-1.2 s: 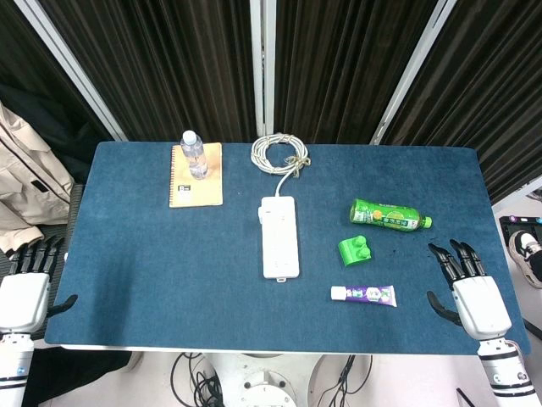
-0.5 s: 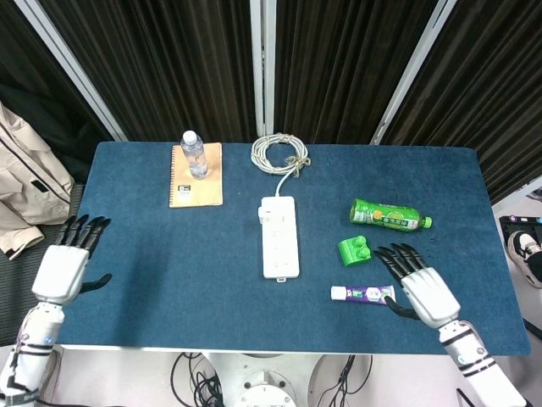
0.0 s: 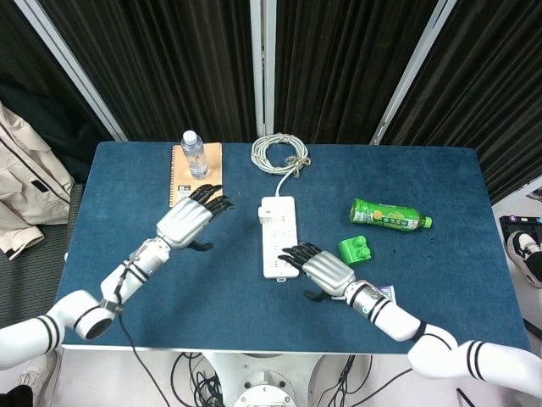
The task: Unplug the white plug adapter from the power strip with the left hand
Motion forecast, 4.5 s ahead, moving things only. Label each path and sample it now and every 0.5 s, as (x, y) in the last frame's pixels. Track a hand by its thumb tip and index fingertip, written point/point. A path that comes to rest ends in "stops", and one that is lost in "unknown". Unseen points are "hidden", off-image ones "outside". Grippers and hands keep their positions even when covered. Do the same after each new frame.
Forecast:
white plug adapter: (268, 215) (268, 215) (268, 214) (268, 213) (268, 212) (265, 209) (267, 204) (251, 208) (223, 220) (232, 215)
left robot hand: (213, 246)/(234, 205) (247, 231)/(269, 196) (258, 228)/(277, 200) (266, 226)/(281, 204) (269, 221)/(279, 207) (269, 220)/(277, 206) (269, 215)/(278, 200) (249, 225)/(262, 199) (214, 248)/(234, 204) (86, 248)/(73, 197)
right robot hand: (305, 293)/(278, 257) (295, 289)/(269, 255) (293, 288)/(269, 254) (293, 286)/(269, 252) (292, 284)/(268, 251) (292, 285)/(268, 251) (291, 285)/(268, 251) (303, 277)/(282, 241) (325, 265)/(304, 225) (412, 263)/(405, 216)

